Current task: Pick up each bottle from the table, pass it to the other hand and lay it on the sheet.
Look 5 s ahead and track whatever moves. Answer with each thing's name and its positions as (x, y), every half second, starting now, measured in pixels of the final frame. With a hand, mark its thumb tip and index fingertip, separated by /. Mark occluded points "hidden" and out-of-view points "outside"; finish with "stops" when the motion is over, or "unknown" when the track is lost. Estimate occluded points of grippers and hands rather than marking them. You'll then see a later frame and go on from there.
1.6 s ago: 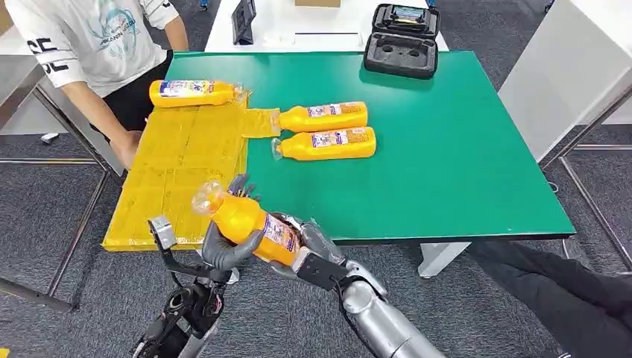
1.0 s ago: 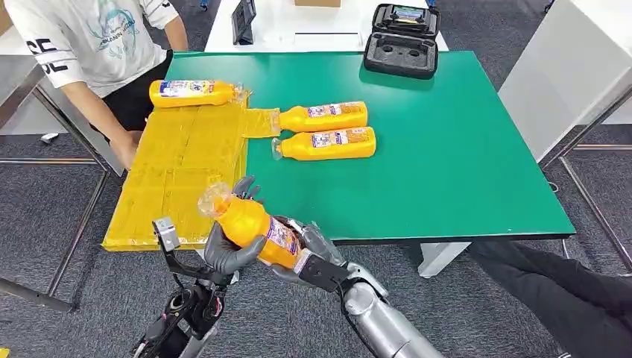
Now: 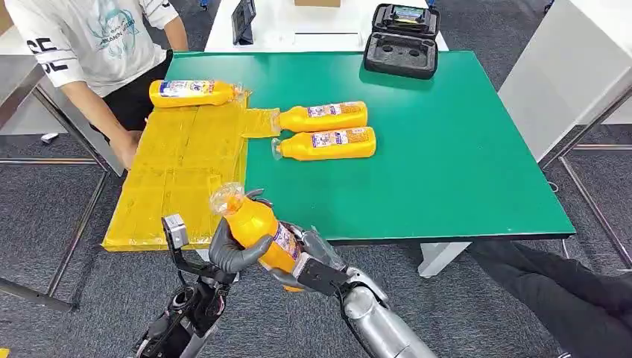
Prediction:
orange detergent bottle: (261, 236) (244, 223) (227, 210) (180, 149) (172, 133) (164, 168) (182, 197) (180, 199) (176, 204) stops
orange detergent bottle: (327, 144) (327, 144) (327, 144) (327, 144) (327, 144) (342, 200) (346, 207) stops
orange detergent bottle: (322, 118) (322, 118) (322, 118) (322, 118) (322, 118) (322, 118) (322, 118) (322, 118) (332, 163) stops
left robot hand: (271, 237)/(269, 201) (254, 222)/(248, 188) (238, 206)/(227, 175) (203, 159)/(163, 125) (193, 144)/(158, 107) (202, 185)/(207, 148) (215, 209)/(224, 182) (213, 211)/(222, 184) (210, 218)/(218, 187) stops
right robot hand: (271, 271)/(281, 223) (286, 258)/(288, 209) (301, 244)/(295, 194) (309, 241)/(298, 192) (312, 238)/(299, 191) (337, 233)/(324, 182) stops
human hand on the left: (144, 137)/(134, 167) (144, 137)/(134, 167) (144, 137)/(134, 166) (136, 34)/(138, 47) (289, 133)/(281, 150) (297, 203)/(290, 215) (304, 215)/(293, 228) (306, 110)/(301, 127) (309, 159)/(296, 180) (248, 142)/(238, 161) (188, 125)/(179, 142)
human hand on the right: outside outside outside (167, 31)/(178, 43) (195, 62)/(208, 69) stops
second person's hand: outside outside outside outside (618, 249)/(616, 260) (613, 260)/(613, 270) (610, 258)/(610, 268) (601, 262)/(601, 272) (596, 264)/(597, 274) (591, 265)/(595, 275) (587, 266)/(593, 276)

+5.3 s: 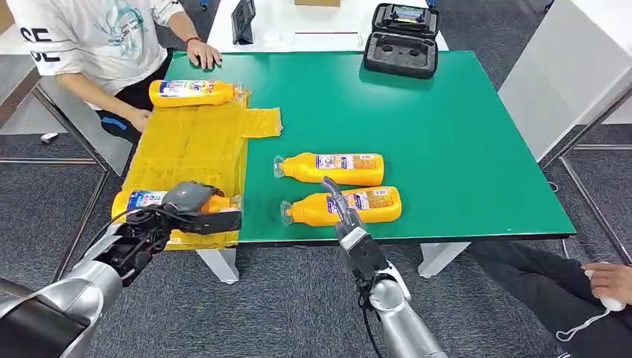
orange detergent bottle: (178, 206) (179, 206) (181, 206) (181, 208) (181, 208) (181, 208) (181, 208) (181, 208) (185, 179) (191, 133) (194, 114)
left robot hand: (212, 222)/(221, 192) (211, 225)/(223, 189) (210, 229)/(224, 186) (213, 233)/(225, 185) (226, 190)/(215, 138) (219, 183)/(194, 133) (198, 178)/(143, 134) (190, 185)/(128, 142) (187, 189)/(123, 147) (187, 191)/(124, 149) (184, 194)/(122, 155)
right robot hand: (339, 229)/(324, 180) (340, 228)/(326, 179) (342, 226)/(328, 179) (345, 223)/(335, 181) (343, 227)/(332, 187) (341, 221)/(338, 177) (332, 198)/(354, 140) (342, 203)/(347, 147) (347, 213)/(341, 158) (347, 224)/(337, 171) (351, 229)/(339, 178)
human hand on the left: (151, 115)/(144, 131) (149, 118)/(144, 134) (148, 121)/(143, 137) (142, 128)/(137, 143) (141, 128)/(136, 143) (141, 127)/(136, 143) (143, 131)/(136, 151) (152, 160)/(128, 192) (157, 150)/(134, 183) (160, 114)/(149, 141) (153, 115)/(145, 141)
second person's hand: (584, 267)/(591, 277) (597, 266)/(602, 276) (609, 266)/(612, 275) (612, 246)/(607, 263) (622, 255)/(614, 265) outside outside outside outside outside outside

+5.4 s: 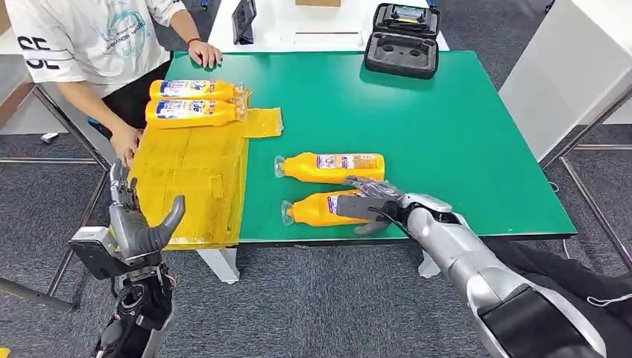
orange detergent bottle: (344, 207) (346, 206) (348, 205) (338, 200) (326, 194) (313, 188) (305, 187) (297, 185) (270, 205) (239, 230) (242, 235)
left robot hand: (181, 198)/(118, 162) (180, 198)/(119, 164) (180, 198)/(119, 165) (180, 200)/(121, 167) (181, 202)/(122, 170) (182, 205)/(123, 173) (190, 216)/(147, 170) (199, 227)/(171, 167) (225, 239)/(208, 175) (256, 250)/(248, 186) (253, 251)/(249, 186)
right robot hand: (357, 230)/(346, 180) (367, 233)/(354, 184) (378, 236)/(362, 188) (371, 232)/(358, 185) (360, 227)/(351, 181) (349, 222)/(345, 177) (332, 229)/(338, 182) (315, 237)/(332, 187) (293, 258)/(307, 204) (270, 282)/(276, 225) (269, 287)/(278, 229)

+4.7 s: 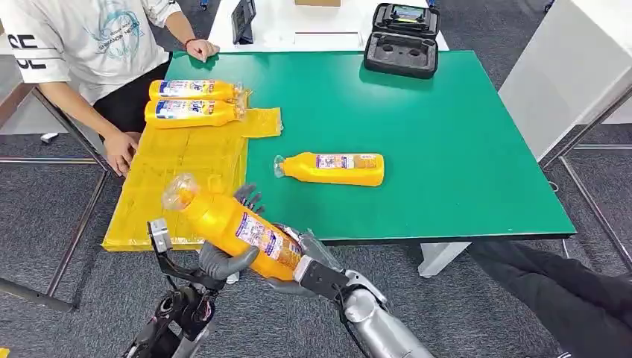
orange detergent bottle: (241, 231) (241, 238) (240, 242) (239, 243) (239, 242) (240, 242) (228, 235) (220, 231) (219, 230) (222, 210) (177, 151)
left robot hand: (256, 250)/(250, 185) (251, 252)/(246, 187) (247, 254)/(243, 192) (246, 253)/(242, 196) (247, 252)/(242, 202) (248, 252)/(243, 209) (241, 243)/(233, 206) (235, 238)/(226, 202) (235, 238)/(225, 202) (222, 232)/(210, 190) (191, 170)/(174, 127)
right robot hand: (270, 282)/(278, 225) (269, 288)/(277, 231) (268, 291)/(275, 235) (267, 291)/(274, 236) (267, 292)/(271, 233) (267, 293)/(269, 231) (279, 278)/(270, 226) (288, 267)/(271, 224) (290, 266)/(271, 223) (296, 262)/(274, 221) (303, 262)/(280, 218)

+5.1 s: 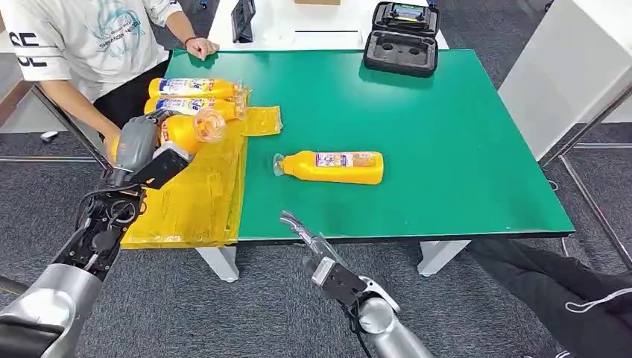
orange detergent bottle: (166, 137) (165, 141) (158, 168) (154, 185) (161, 194) (172, 203) (177, 204) stops
orange detergent bottle: (331, 167) (331, 167) (331, 167) (333, 169) (337, 183) (342, 205) stops
left robot hand: (185, 155)/(166, 113) (180, 160)/(172, 115) (176, 185)/(181, 147) (178, 199)/(183, 168) (182, 210)/(187, 177) (188, 221)/(195, 185) (192, 224)/(202, 185) (197, 225)/(211, 180) (198, 226)/(215, 180) (201, 231)/(217, 184) (202, 233)/(215, 186)
human hand on the left: (135, 142)/(127, 164) (135, 142)/(127, 164) (141, 136)/(134, 158) (145, 134)/(137, 153) (145, 135)/(138, 151) (144, 135)/(138, 150) (144, 134)/(138, 150) (144, 131)/(136, 149) (144, 131)/(135, 153) (138, 135)/(127, 159) (122, 144)/(111, 161)
human hand on the right: (197, 56)/(206, 58) (197, 56)/(206, 58) (212, 68)/(227, 72) (273, 123)/(277, 137) (304, 171)/(295, 187) (297, 199)/(285, 208) (236, 160)/(228, 173) (94, 81)/(98, 106) (60, 49)/(60, 64) (96, 59)/(99, 68) (147, 77)/(150, 84)
second person's hand: outside (613, 245)/(611, 257) (593, 255)/(595, 266) (586, 258)/(589, 269) (584, 257)/(586, 268) (584, 256)/(586, 267) (578, 259)/(583, 269) (575, 262)/(581, 271) (584, 266)/(593, 275) (595, 267)/(604, 276) (601, 259)/(608, 270)

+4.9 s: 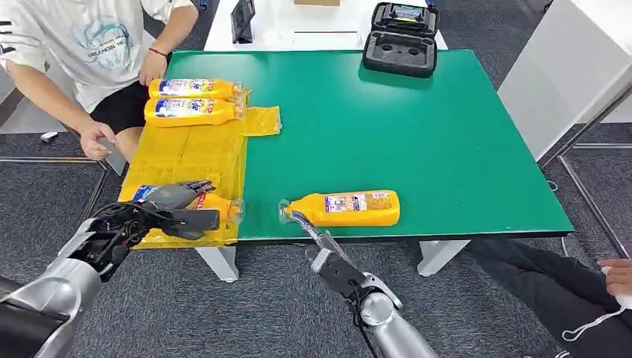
orange detergent bottle: (178, 205) (178, 205) (178, 203) (179, 201) (180, 199) (181, 157) (182, 132) stops
left robot hand: (201, 235)/(214, 187) (204, 225)/(217, 182) (200, 208)/(191, 165) (195, 192)/(165, 147) (191, 175)/(139, 130) (192, 178)/(137, 132) (194, 179)/(136, 133) (195, 184)/(138, 139) (196, 191)/(141, 147) stops
right robot hand: (307, 252)/(289, 215) (308, 251)/(291, 216) (313, 235)/(306, 192) (317, 218)/(320, 168) (322, 202)/(335, 144) (341, 214)/(340, 160) (354, 223)/(342, 172) (352, 227)/(340, 177) (357, 232)/(344, 183) stops
human hand on the left: (116, 138)/(108, 154) (149, 165)/(122, 186) (146, 168)/(123, 189) (144, 170)/(124, 193) (141, 173)/(124, 196) (136, 149)/(123, 179) (143, 115)/(131, 133) (149, 111)/(138, 128) stops
human hand on the right: (142, 79)/(147, 85) (164, 67)/(161, 79) stops
second person's hand: (598, 262)/(606, 272) (610, 249)/(613, 263) outside outside outside outside outside outside outside outside outside

